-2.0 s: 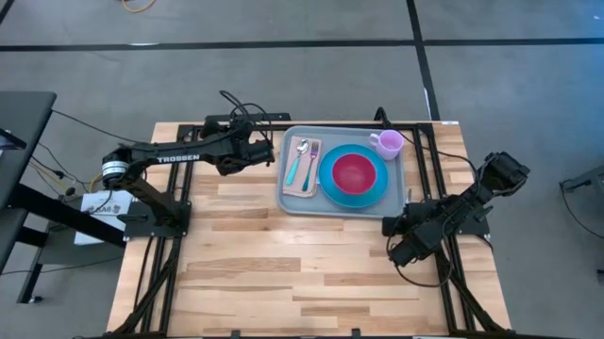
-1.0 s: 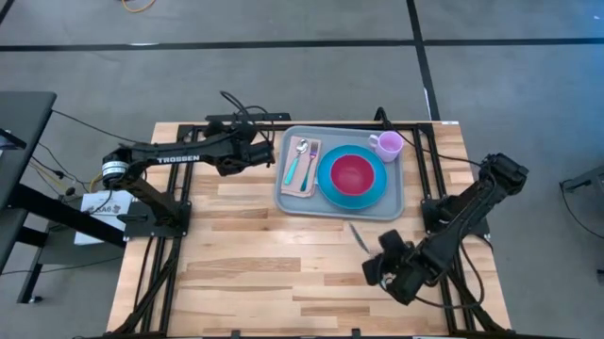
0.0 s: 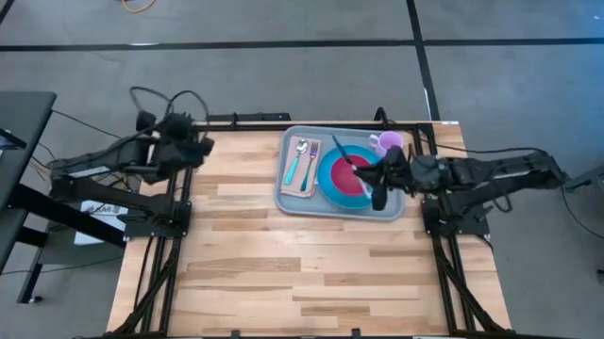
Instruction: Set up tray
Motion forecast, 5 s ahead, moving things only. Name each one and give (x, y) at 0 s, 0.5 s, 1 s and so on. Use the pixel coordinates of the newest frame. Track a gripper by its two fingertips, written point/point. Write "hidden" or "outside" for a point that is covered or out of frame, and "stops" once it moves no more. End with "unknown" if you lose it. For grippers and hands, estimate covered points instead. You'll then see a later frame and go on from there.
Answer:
knife with patterned handle: (352, 167) (338, 177) (324, 187) (313, 196) (314, 202) (313, 208) (308, 211) (302, 215) (306, 216) (303, 217) (301, 217)
robot's left gripper: (188, 112)/(190, 113) (256, 162)/(256, 164) (269, 170)/(270, 172) (286, 174)/(286, 176) (288, 193)/(287, 196) (289, 179)/(289, 181) (286, 194)/(285, 203) (300, 187)/(294, 200) (295, 204)/(287, 217) stops
robot's right gripper: (354, 172)/(355, 171) (336, 184)/(335, 182) (323, 193)/(322, 192) (311, 194)/(310, 193) (313, 204)/(312, 203) (314, 209)/(313, 208) (313, 208)/(312, 207) (303, 215)/(302, 214) (309, 222)/(308, 221) (305, 222)/(303, 221) (301, 222)/(299, 221)

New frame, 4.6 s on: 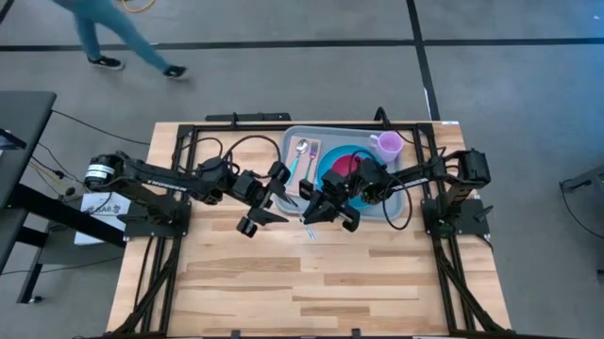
knife with patterned handle: (302, 218) (300, 217) (299, 216) (296, 211) (289, 186) (281, 161) (281, 155) (298, 168) stops
robot's left gripper: (295, 206)/(288, 219) (294, 207)/(286, 221) (293, 213)/(290, 219) (295, 210)/(295, 210) (295, 194)/(295, 194) (274, 151)/(274, 151) (276, 141)/(276, 141) (303, 152)/(303, 152) (312, 148)/(312, 148) (303, 149)/(303, 149) (305, 145)/(305, 145)
robot's right gripper: (303, 222)/(302, 221) (299, 222)/(298, 221) (300, 222)/(298, 221) (300, 223)/(297, 220) (300, 209)/(296, 206) (298, 179)/(296, 177) (302, 182)/(302, 179) (335, 172)/(338, 168) (344, 198)/(346, 193) (351, 197)/(354, 193) (351, 197)/(354, 193)

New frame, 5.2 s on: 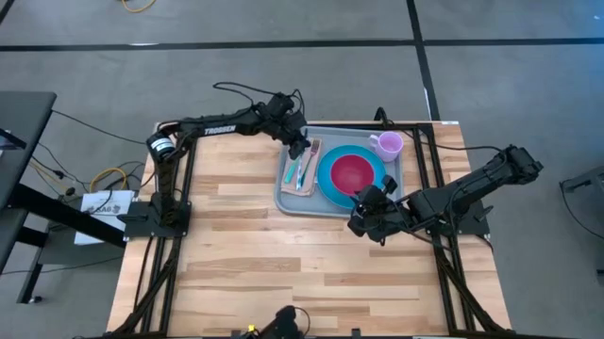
robot's left gripper: (309, 145)/(309, 145) (308, 144)/(309, 147) (308, 147)/(309, 150) (310, 149)/(311, 151) (307, 144)/(309, 146) (310, 148)/(312, 151) (304, 142)/(306, 145) (291, 148)/(292, 151) (294, 164)/(294, 167) (299, 166)/(299, 167) (297, 168)/(297, 168)

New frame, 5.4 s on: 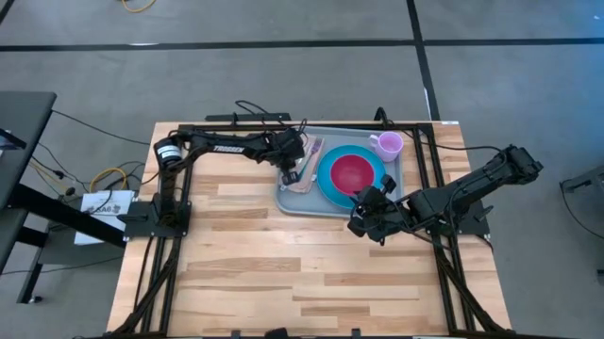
robot's left gripper: (294, 163)/(294, 163) (289, 172)/(289, 172) (290, 180)/(290, 180) (290, 182)/(290, 182) (284, 203)/(284, 203) (287, 196)/(287, 196) (291, 189)/(291, 189) (289, 198)/(289, 198) (292, 184)/(292, 184) (298, 184)/(298, 184) (299, 189)/(299, 189)

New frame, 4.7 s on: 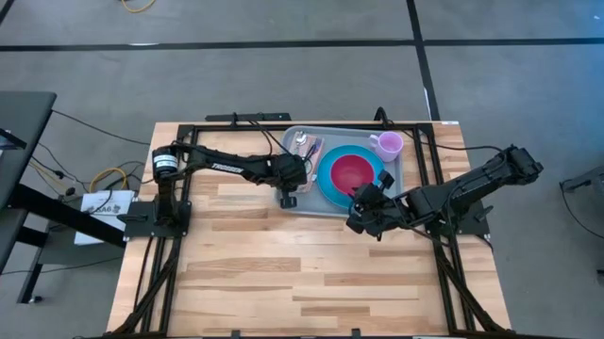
robot's left gripper: (297, 184)/(297, 184) (300, 190)/(300, 190) (300, 182)/(300, 182) (305, 192)/(305, 192) (309, 194)/(309, 194) (294, 160)/(294, 160) (224, 145)/(224, 145) (222, 165)/(222, 165) (231, 180)/(231, 180) (228, 179)/(228, 179) (235, 187)/(235, 187)
robot's right gripper: (349, 194)/(352, 189) (348, 192)/(351, 188) (345, 185)/(348, 181) (344, 186)/(347, 181) (344, 186)/(347, 181) (348, 188)/(351, 183) (354, 191)/(355, 186) (365, 182)/(368, 178) (381, 187)/(382, 183) (392, 199)/(392, 194) (390, 194)/(390, 189)

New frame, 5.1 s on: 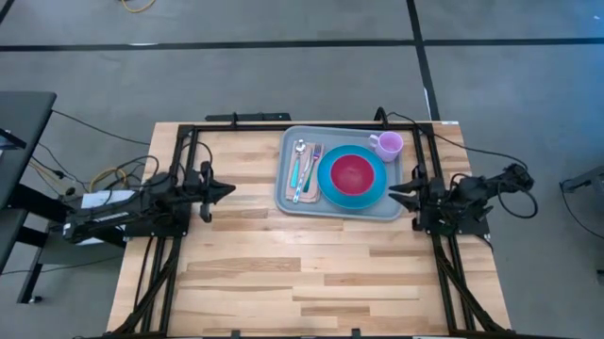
robot's right gripper: (388, 194)/(388, 189) (386, 195)/(387, 189) (386, 196)/(386, 191) (380, 201)/(381, 196) stops

